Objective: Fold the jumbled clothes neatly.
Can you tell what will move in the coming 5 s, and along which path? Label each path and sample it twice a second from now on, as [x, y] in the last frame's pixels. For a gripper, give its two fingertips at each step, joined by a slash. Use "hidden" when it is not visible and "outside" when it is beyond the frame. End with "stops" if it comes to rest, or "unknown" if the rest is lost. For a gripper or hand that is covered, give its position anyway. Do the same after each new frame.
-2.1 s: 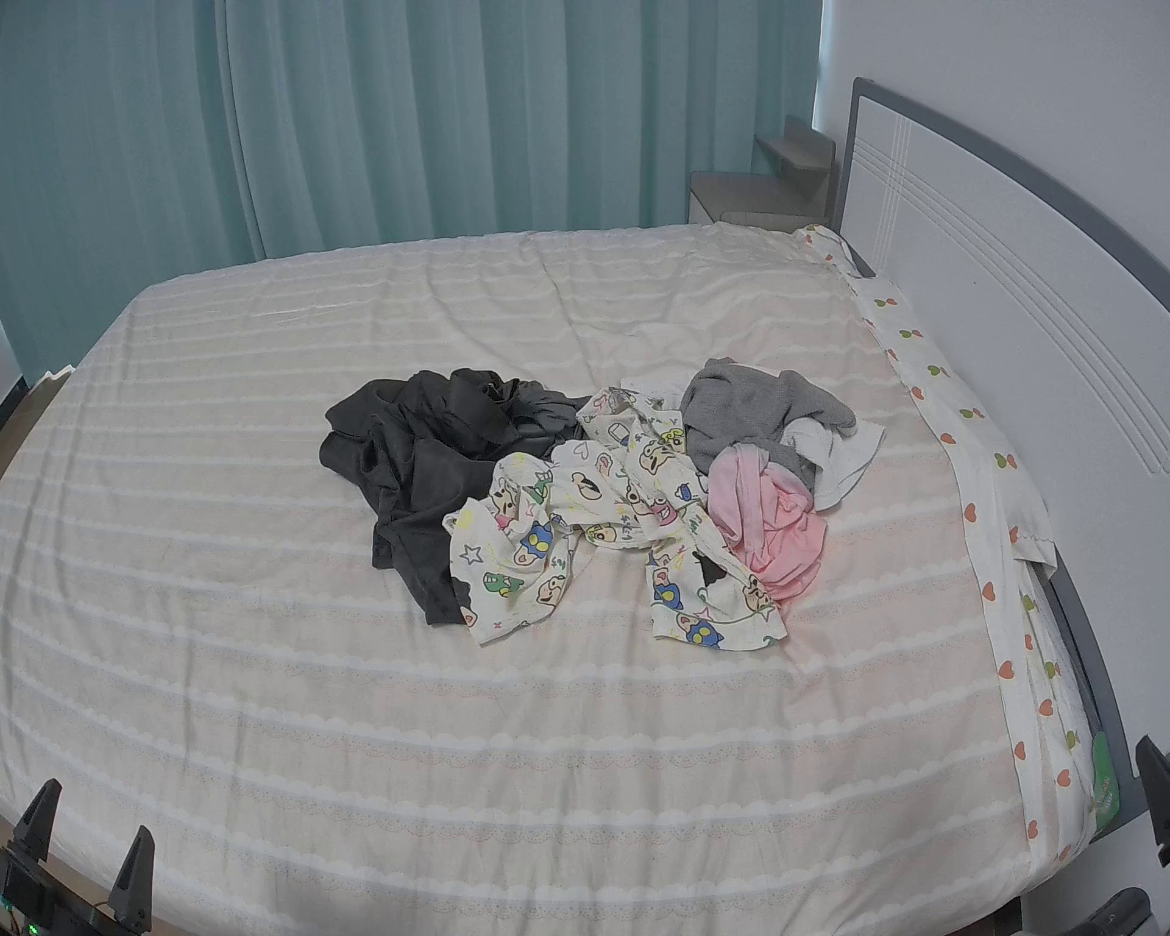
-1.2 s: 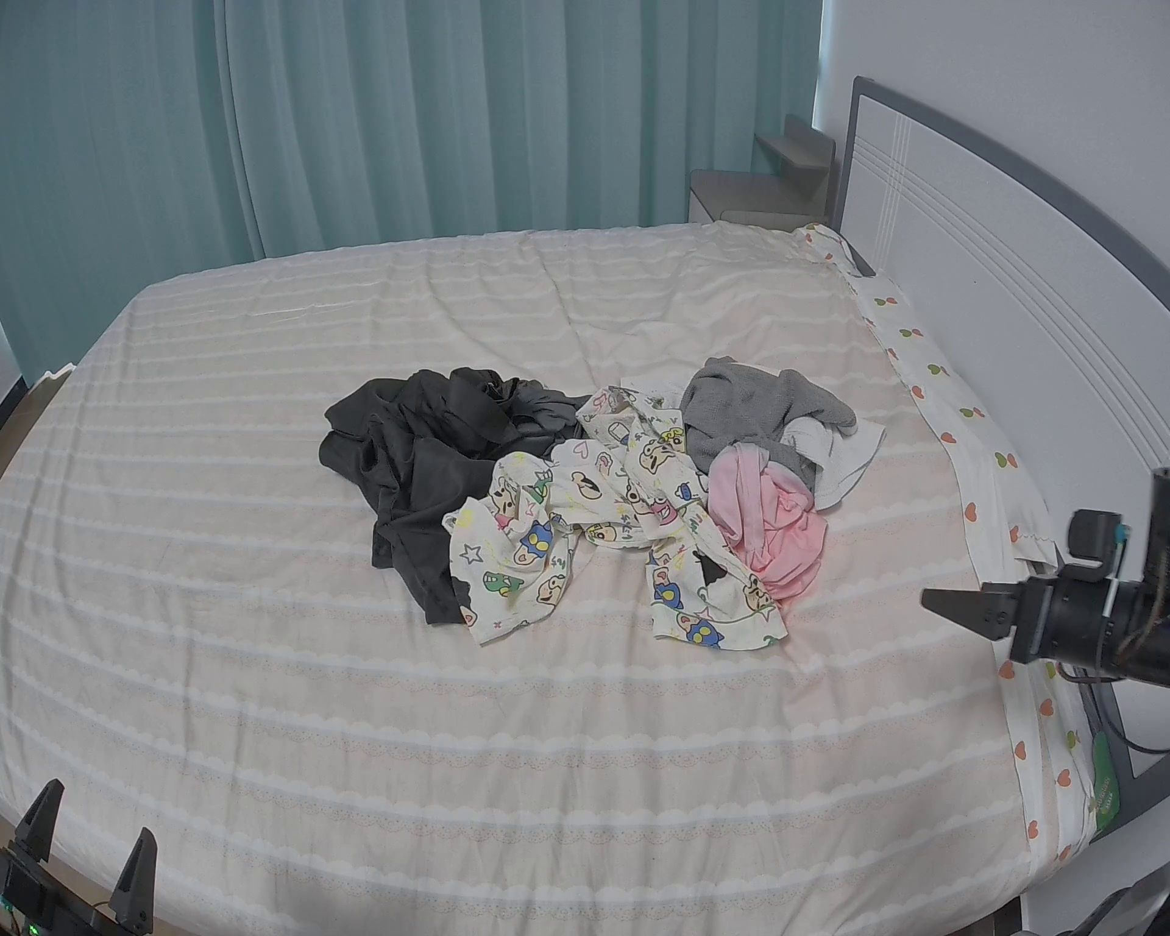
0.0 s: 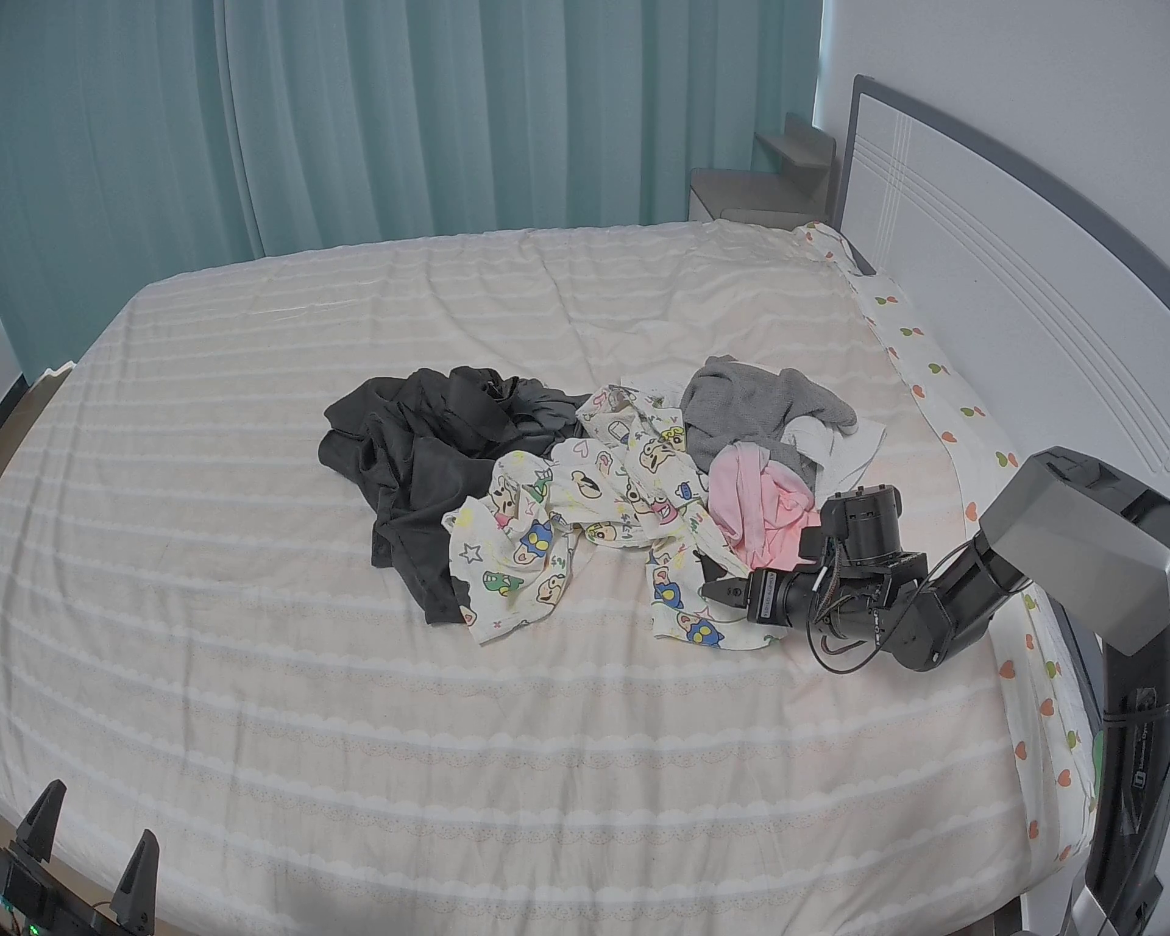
white cartoon-print pajama shirt: [612, 521] [612, 521] [616, 525] [620, 528] [637, 506] [680, 439] [724, 428] [727, 407] [733, 406] [744, 403] [764, 428]
robot's left gripper: [61, 789]/[144, 837] [60, 789]/[143, 837] [60, 789]/[144, 837] [59, 789]/[143, 836] [4, 697]/[60, 773] [189, 706]/[260, 807] [333, 739]/[403, 842] [419, 694]/[501, 770] [499, 670]/[591, 705] [537, 664]/[611, 686] [571, 680]/[575, 682]
robot's right gripper: [703, 580]/[770, 590] [686, 591]/[738, 598] [714, 596]/[716, 596] [726, 557]/[728, 558] [729, 417]/[731, 419] [763, 61]/[764, 69] outside outside outside outside outside

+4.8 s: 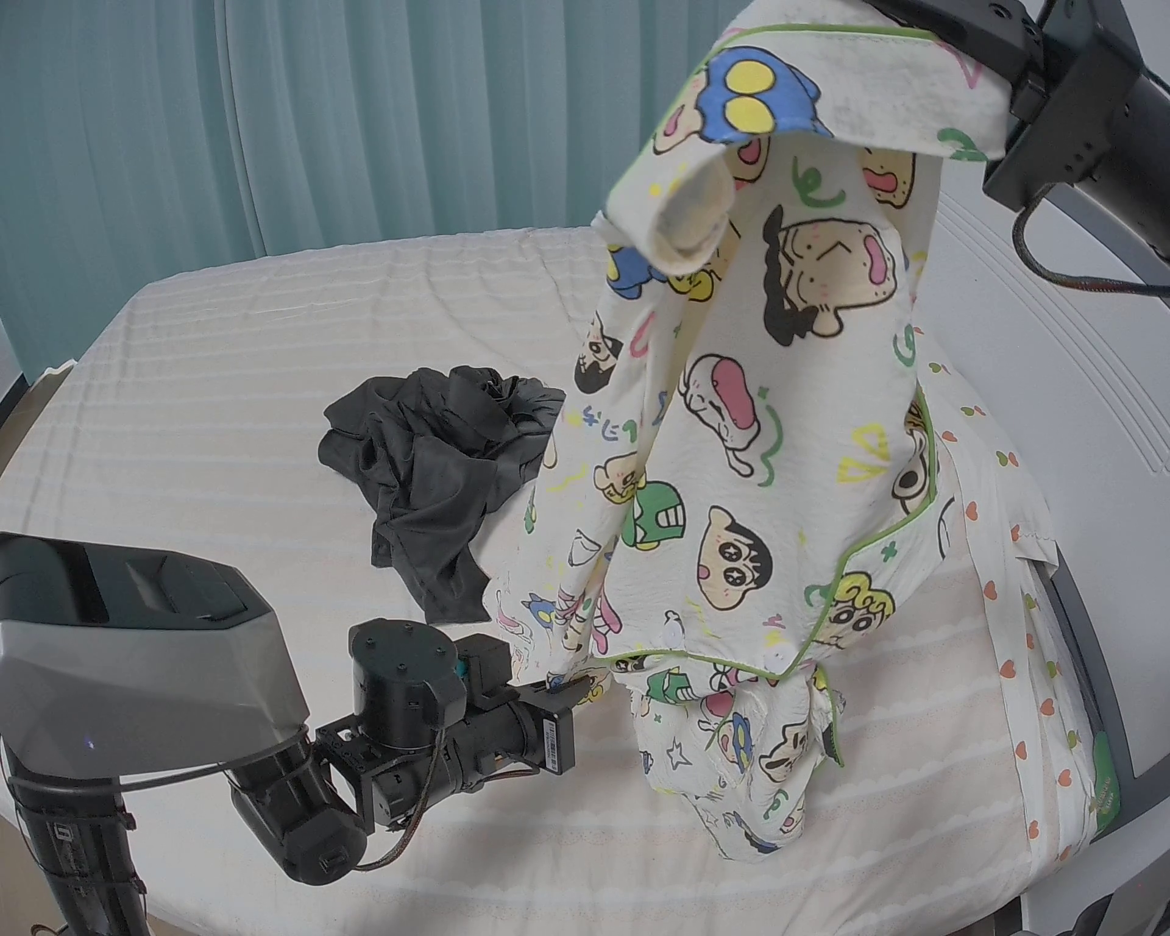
white cartoon-print pajama shirt: [753, 408] [781, 460] [777, 522] [685, 453] [633, 422] [637, 455] [642, 488] [631, 493] [621, 499] [605, 501] [591, 495]
robot's left gripper: [578, 673]/[582, 674] [540, 659]/[544, 660] [400, 523]/[405, 523] [211, 236]/[215, 233] [163, 247]/[166, 244] [179, 294]/[183, 291] [186, 316]/[189, 314] [172, 299]/[175, 296] [153, 286]/[156, 283] [131, 277]/[134, 274] [115, 271]/[118, 268]
robot's right gripper: outside outside [984, 127]/[983, 133] [1074, 54]/[1073, 60] [1083, 107]/[1082, 112] [1082, 134]/[1081, 139] [1079, 130]/[1077, 136] [1072, 111]/[1070, 116] [1039, 106]/[1036, 112] [1013, 78]/[1010, 84] [994, 57]/[991, 64]

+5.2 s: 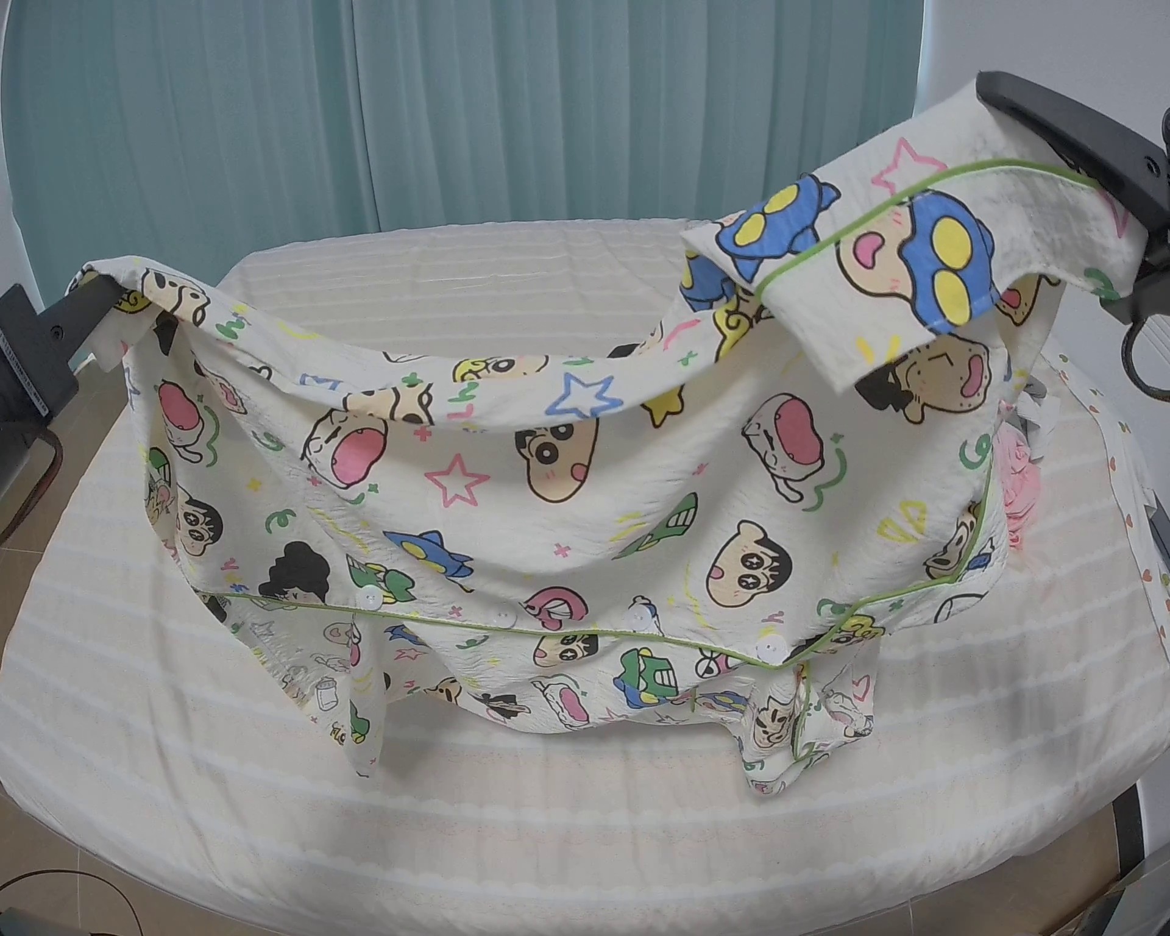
white cartoon-print pajama shirt: [587, 492] [576, 496] [578, 503] [587, 512] [607, 508] [607, 576] [601, 612] [585, 628] [559, 646] [547, 681] [545, 706]
robot's left gripper: [110, 267]/[113, 264] [104, 262]/[106, 259] [109, 282]/[112, 279] [118, 306]/[121, 303] [109, 317]/[111, 314] [99, 320]/[101, 317] [168, 417]/[171, 416] [267, 395]/[271, 394] [314, 381]/[318, 380] [330, 438]/[334, 437] [247, 456]/[324, 437]
robot's right gripper: [988, 51]/[986, 58] [972, 28]/[969, 36] [968, 34]/[965, 42] [1005, 68]/[1001, 76] [1072, 49]/[1068, 56] [1095, 56]/[1090, 62] [977, 206]/[974, 212] [860, 249]/[860, 253] [771, 304]/[774, 306] [703, 378]/[717, 387] [647, 408]/[706, 437]

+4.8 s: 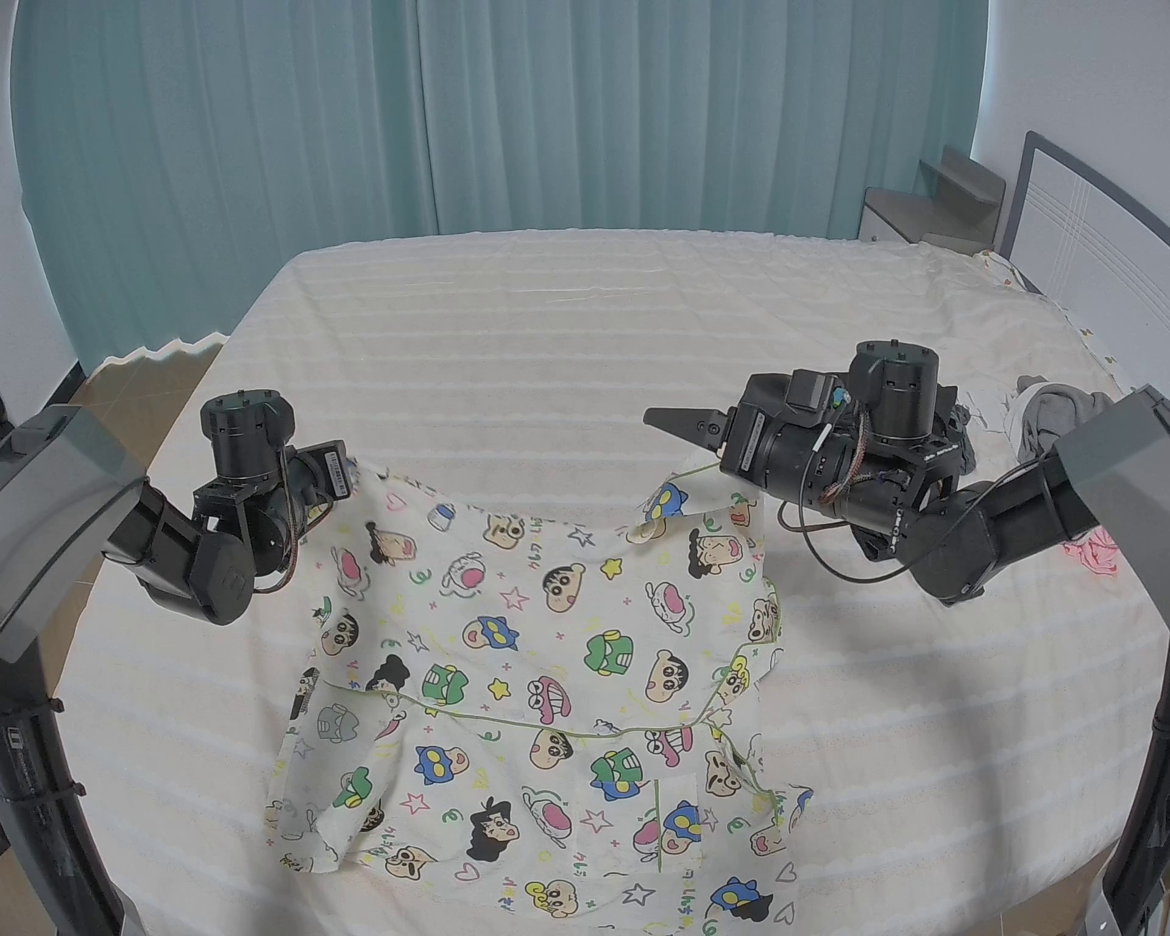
robot's left gripper: [283, 457]/[331, 444] [235, 467]/[309, 449] [219, 481]/[295, 462] [227, 511]/[300, 479] [245, 591]/[318, 560] [268, 678]/[338, 641] [293, 786]/[359, 736] [315, 870]/[387, 823] [319, 843]/[385, 790] [352, 810]/[360, 803] [307, 762]/[309, 760]
robot's right gripper: [648, 405]/[707, 436] [676, 422]/[733, 454] [703, 376]/[738, 449] [739, 397]/[761, 479] [752, 429]/[788, 510] [778, 460]/[827, 531] [831, 519]/[871, 565] [888, 607]/[917, 618] [890, 616]/[917, 623] stops

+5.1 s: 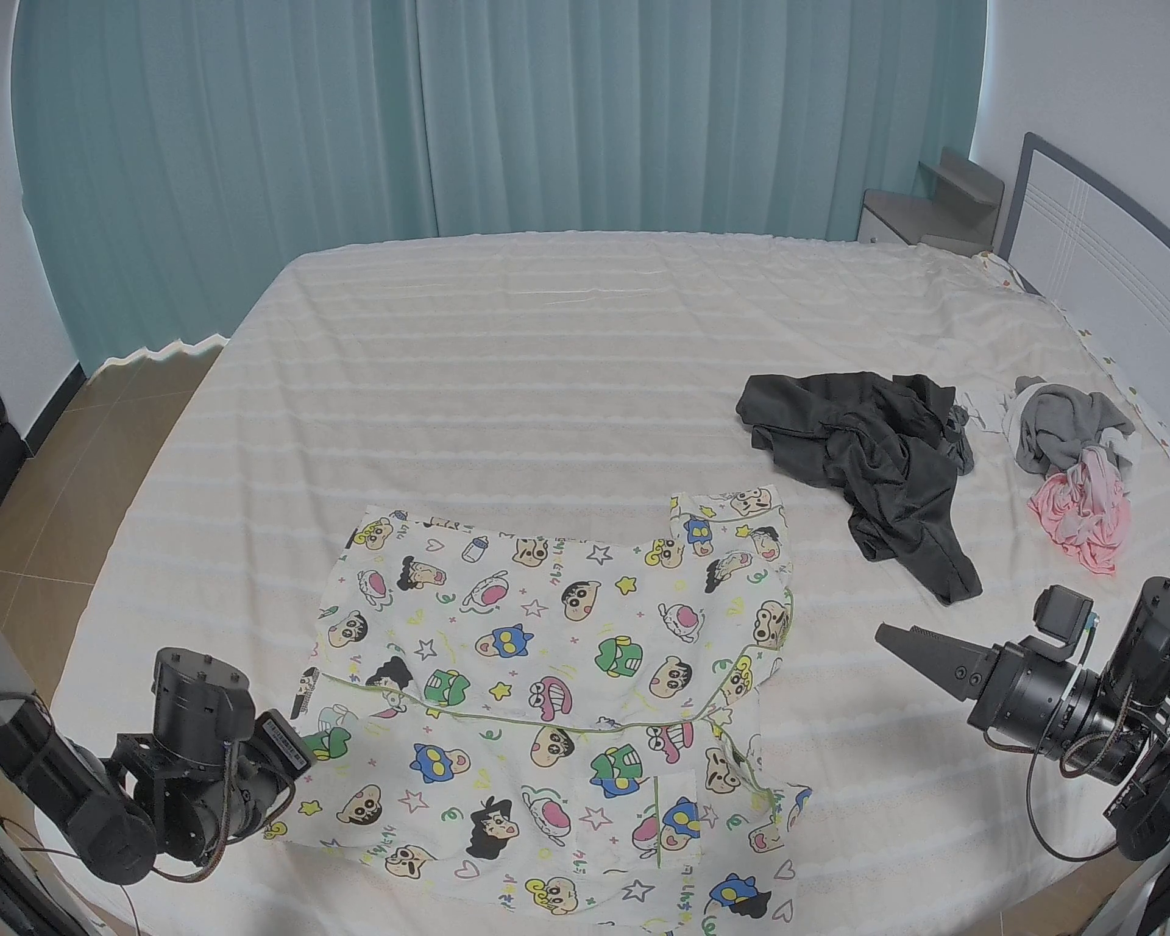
white cartoon-print pajama shirt: [543, 711] [541, 711] [539, 711] [537, 711] [537, 711] [537, 711] [537, 711] [537, 711] [518, 719] [496, 728] [474, 736]
robot's left gripper: [291, 749]/[294, 747] [266, 714]/[269, 712] [255, 690]/[258, 688] [238, 713]/[273, 686] [237, 748]/[295, 705] [229, 805]/[300, 799] [244, 792]/[315, 787] [285, 800]/[288, 799] [244, 819]/[248, 819] [195, 813]/[198, 813] [169, 811]/[172, 811]
robot's right gripper: [887, 621]/[915, 623] [888, 620]/[916, 621] [890, 618]/[917, 619] [871, 638]/[904, 643] [816, 706]/[862, 715] [811, 715]/[857, 724] [815, 705]/[860, 713] [816, 704]/[861, 712] [816, 704]/[861, 713] [807, 719]/[854, 727] [748, 715]/[799, 720]

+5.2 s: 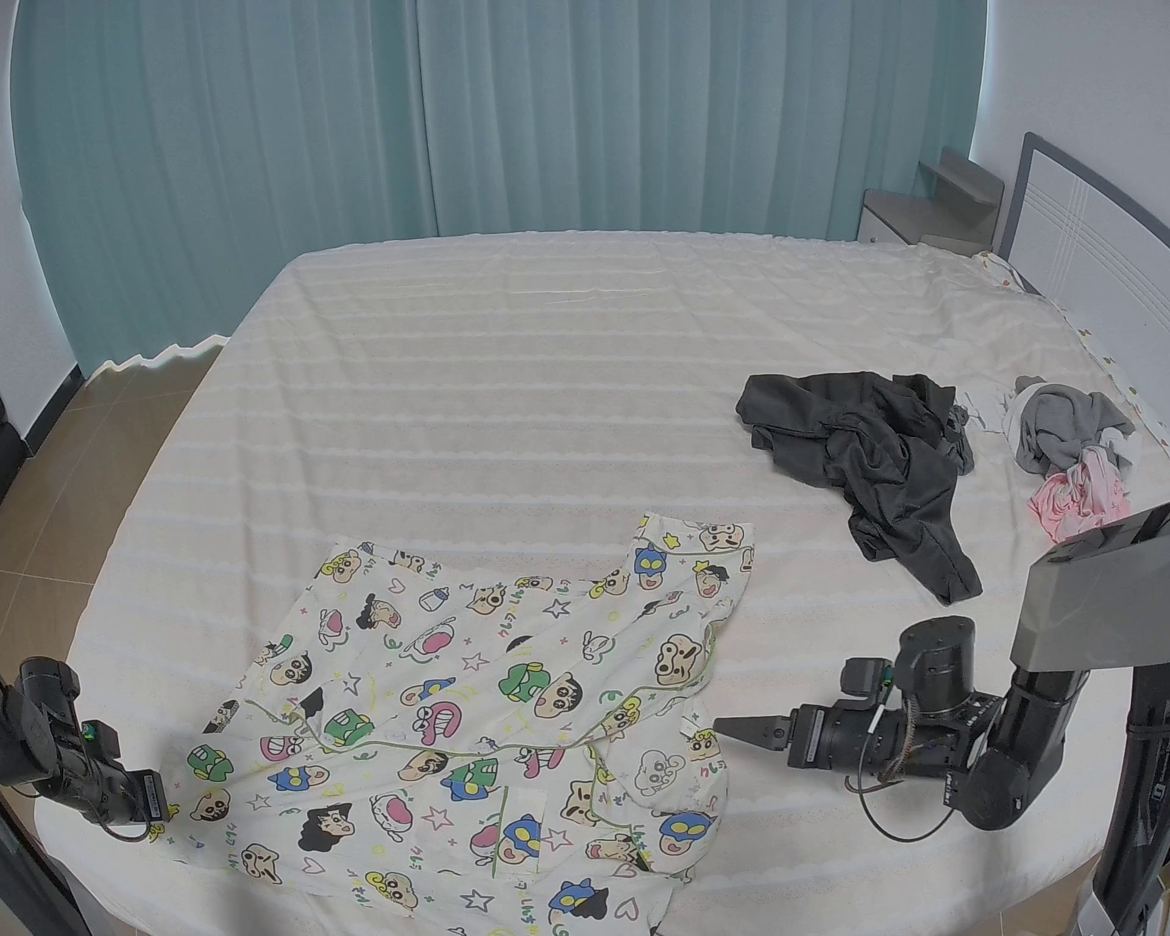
robot's left gripper: [161, 812]/[164, 812] [150, 812]/[153, 812] [162, 815]/[164, 814] [178, 823]/[181, 822] [190, 830]/[193, 830] [189, 824]/[193, 824] [144, 795]/[204, 787] [133, 678]/[187, 651] [236, 597]/[295, 573] [291, 563]/[345, 534] [297, 574]/[352, 545]
robot's right gripper: [718, 715]/[773, 722] [657, 713]/[718, 721] [684, 736]/[687, 737] [751, 738]/[754, 738] [820, 747]/[823, 747] [817, 750]/[820, 751] [813, 744]/[817, 745] [804, 749]/[808, 749] [792, 754]/[795, 754] stops

